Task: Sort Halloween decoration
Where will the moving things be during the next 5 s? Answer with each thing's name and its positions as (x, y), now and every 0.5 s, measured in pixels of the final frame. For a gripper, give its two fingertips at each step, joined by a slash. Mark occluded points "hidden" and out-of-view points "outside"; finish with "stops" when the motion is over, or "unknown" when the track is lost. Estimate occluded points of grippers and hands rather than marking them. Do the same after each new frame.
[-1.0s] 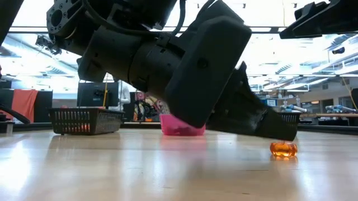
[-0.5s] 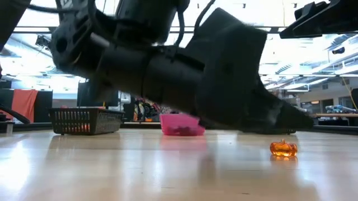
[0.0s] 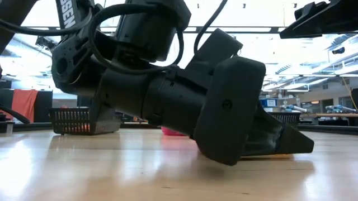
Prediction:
robot's left gripper: (295, 144)/(313, 147) (295, 157)/(310, 161) (298, 161)/(302, 163) (254, 132)/(256, 133) (189, 104)/(190, 105) (136, 98)/(138, 100) (105, 89)/(107, 91) (91, 98)/(96, 104) (112, 83)/(119, 90) (171, 97)/(174, 102) (161, 51)/(162, 52)
robot's right gripper: (292, 35)/(281, 37) (292, 35)/(280, 37) (292, 35)/(281, 37) (293, 35)/(281, 38) (296, 34)/(283, 36) (296, 35)/(283, 37) (297, 35)/(284, 37) (297, 35)/(284, 37) (297, 35)/(284, 37) (309, 4)/(295, 11) (289, 12)/(280, 20)

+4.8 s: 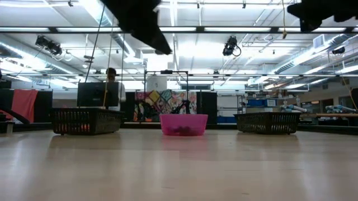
robot's left gripper: (169, 54)/(171, 56) (146, 43)/(146, 43) (114, 48)/(114, 48) (93, 32)/(93, 32) (89, 33)/(89, 33) (84, 34)/(84, 34) stops
robot's right gripper: (303, 3)/(289, 12) (280, 15)/(275, 23) (278, 22)/(276, 28) (276, 36)/(276, 40) (273, 42)/(274, 48) (275, 48)/(279, 54) stops

